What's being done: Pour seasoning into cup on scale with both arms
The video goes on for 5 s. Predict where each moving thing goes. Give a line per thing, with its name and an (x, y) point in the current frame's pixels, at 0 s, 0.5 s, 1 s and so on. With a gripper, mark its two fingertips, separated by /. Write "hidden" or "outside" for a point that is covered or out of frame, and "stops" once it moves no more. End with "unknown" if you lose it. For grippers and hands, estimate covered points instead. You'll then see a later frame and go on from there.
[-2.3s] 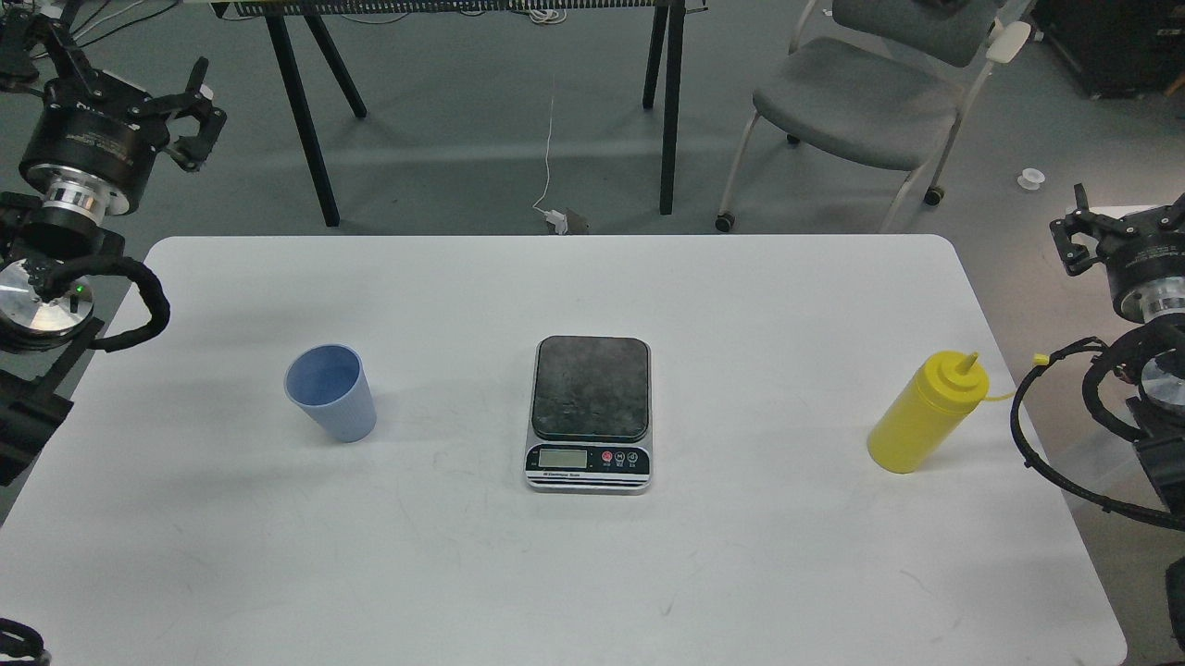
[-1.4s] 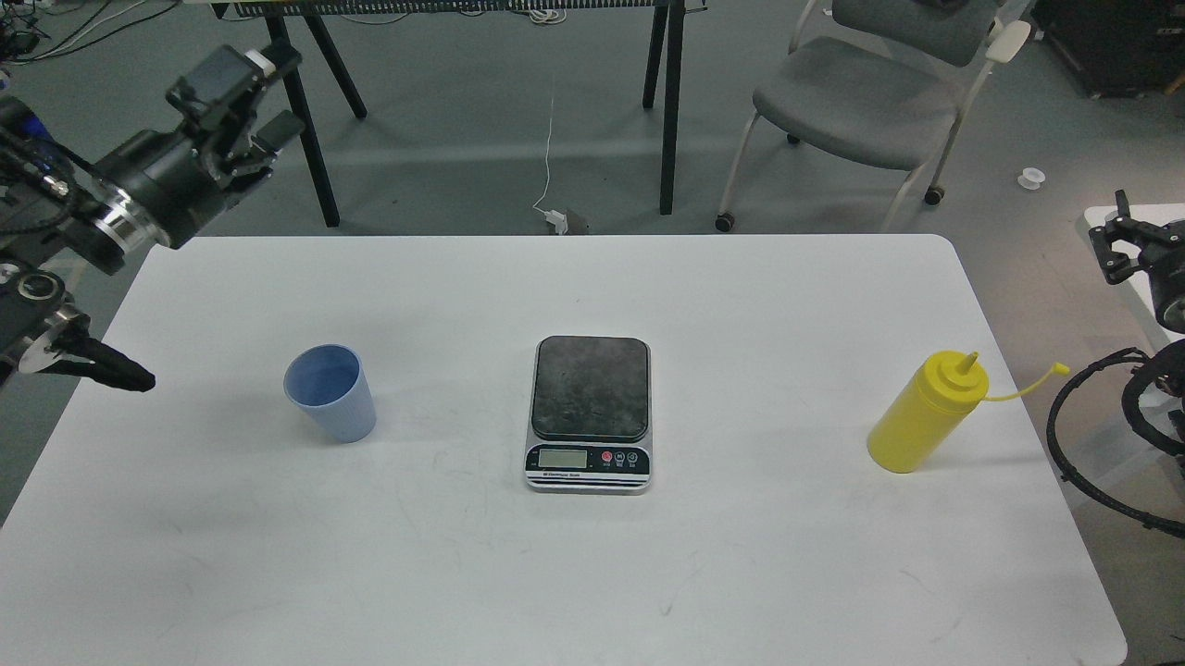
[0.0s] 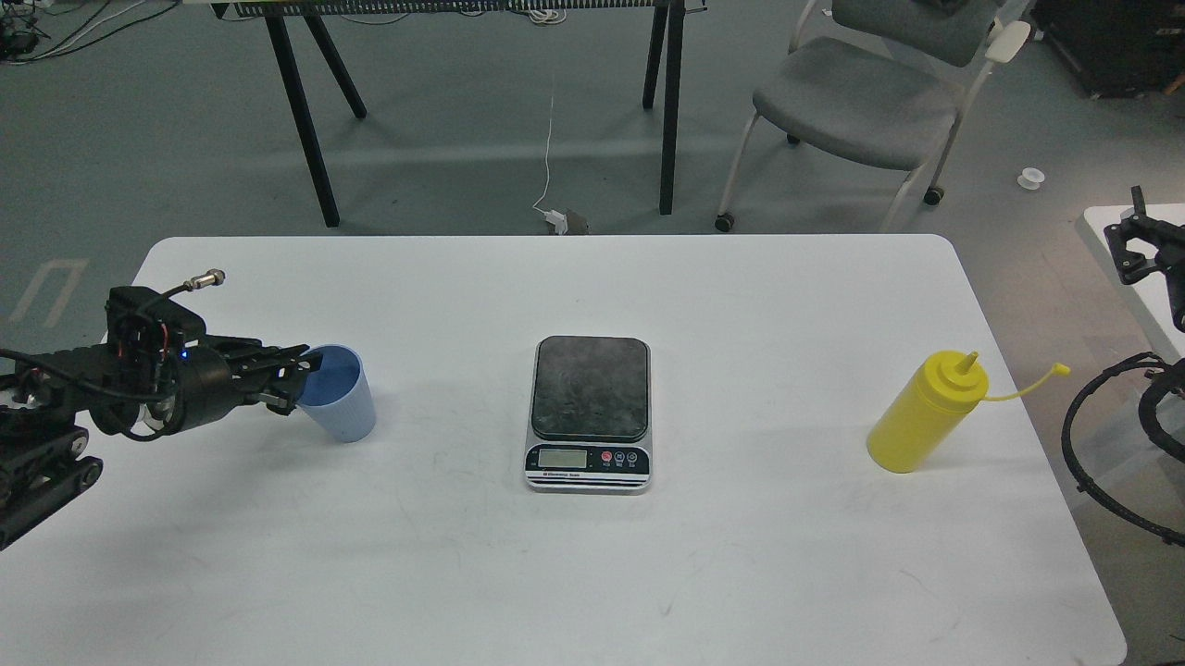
blue plastic cup: (333, 394) (433, 382) (561, 372) (608, 366) (600, 363) stops
yellow squeeze bottle: (926, 413) (926, 413) (926, 413) (926, 413) (926, 413) (926, 413) (926, 413) (926, 413) (924, 407) (966, 311) (867, 181)
robot's left gripper: (313, 361)/(312, 361) (411, 262)/(411, 262) (590, 296)/(589, 295) (591, 330)/(588, 327) (602, 335)/(570, 307) (605, 154)/(558, 183) outside/(323, 23) outside/(282, 41) outside/(275, 38) outside/(266, 44) outside/(250, 58)
robot's right gripper: outside/(1146, 188) outside/(1157, 191) outside outside/(1158, 167) outside/(1157, 198) (1128, 365)/(1030, 384) (1023, 461)/(939, 482) (984, 412)/(900, 430) (953, 396)/(886, 407) (973, 316)/(926, 326) (908, 58)/(869, 99)

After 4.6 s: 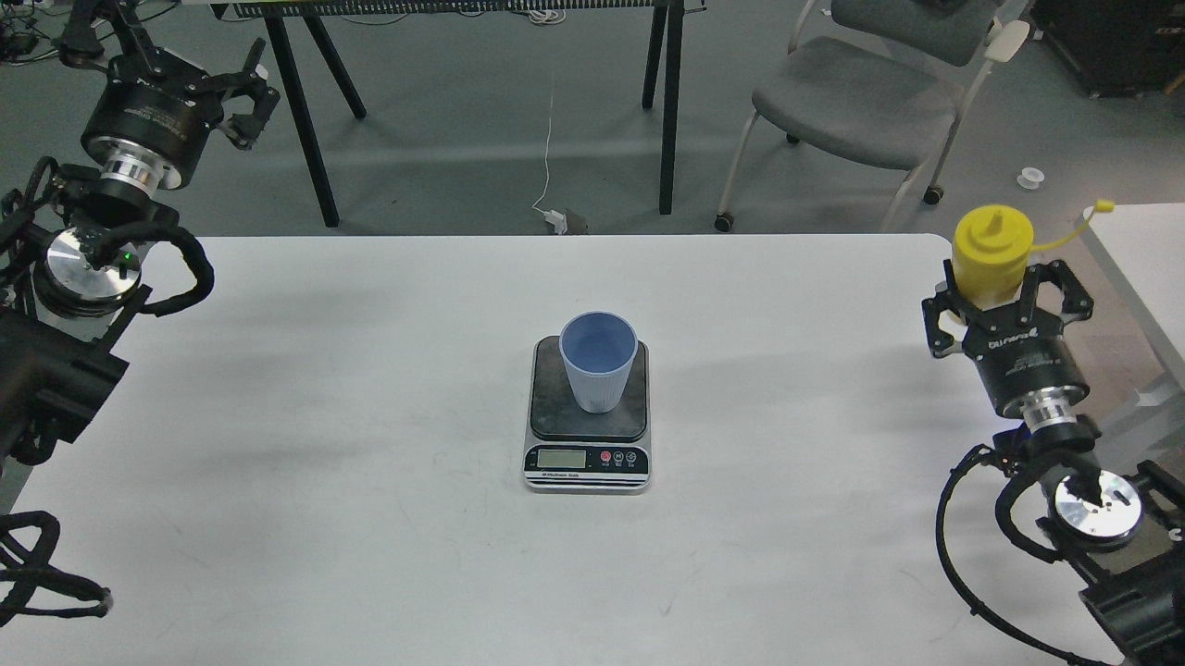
yellow squeeze bottle: (983, 272) (819, 143) (651, 184) (608, 213) (603, 216) (669, 158) (833, 154) (825, 300) (822, 389) (822, 399) (837, 407)
robot's left gripper: outside/(251, 40) (167, 5)/(265, 65) (227, 28)/(316, 90) (224, 33)/(312, 94) (212, 27)/(302, 88) (154, 6)/(251, 70) (124, 11)/(226, 73) (116, 12)/(218, 74) (129, 22)/(228, 85) (134, 19)/(233, 83) (125, 6)/(226, 73)
robot's right gripper: (1004, 219)/(953, 237) (828, 63)/(803, 106) (597, 179)/(618, 195) (567, 216)/(596, 208) (558, 231)/(588, 217) (632, 118)/(649, 143) (871, 117)/(836, 157) (860, 289)/(816, 305) (834, 367)/(792, 380) (848, 379)/(779, 398) (893, 424)/(815, 442)

